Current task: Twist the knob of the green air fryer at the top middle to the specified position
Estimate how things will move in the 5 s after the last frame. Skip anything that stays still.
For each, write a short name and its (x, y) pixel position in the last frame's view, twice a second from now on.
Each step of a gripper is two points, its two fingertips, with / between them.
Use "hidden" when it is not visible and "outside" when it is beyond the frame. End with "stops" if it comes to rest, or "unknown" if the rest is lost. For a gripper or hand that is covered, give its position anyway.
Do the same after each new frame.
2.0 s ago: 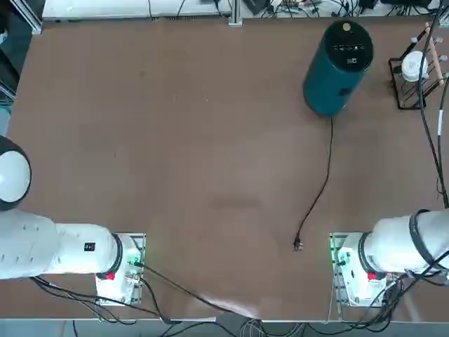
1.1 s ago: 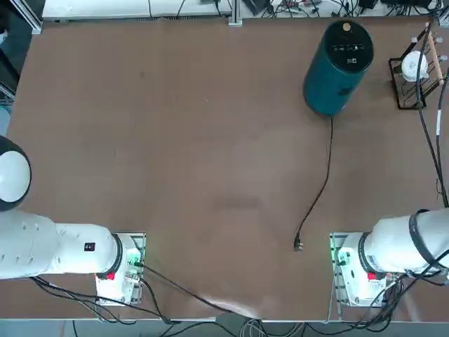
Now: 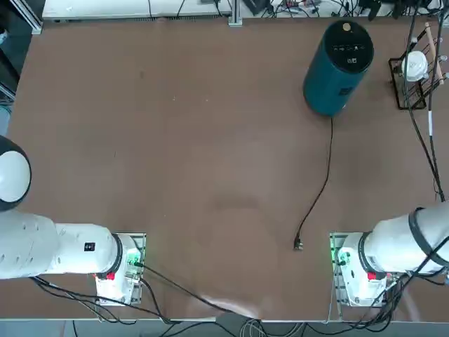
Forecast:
right gripper: (370, 20)/(395, 19) (360, 23)/(382, 22) (349, 25)/(368, 25) (342, 26)/(360, 27) (338, 27)/(354, 28) (337, 28)/(352, 29) (339, 26)/(355, 28) (340, 25)/(356, 28) (342, 26)/(354, 28) (343, 27)/(352, 29) (344, 27)/(350, 29)

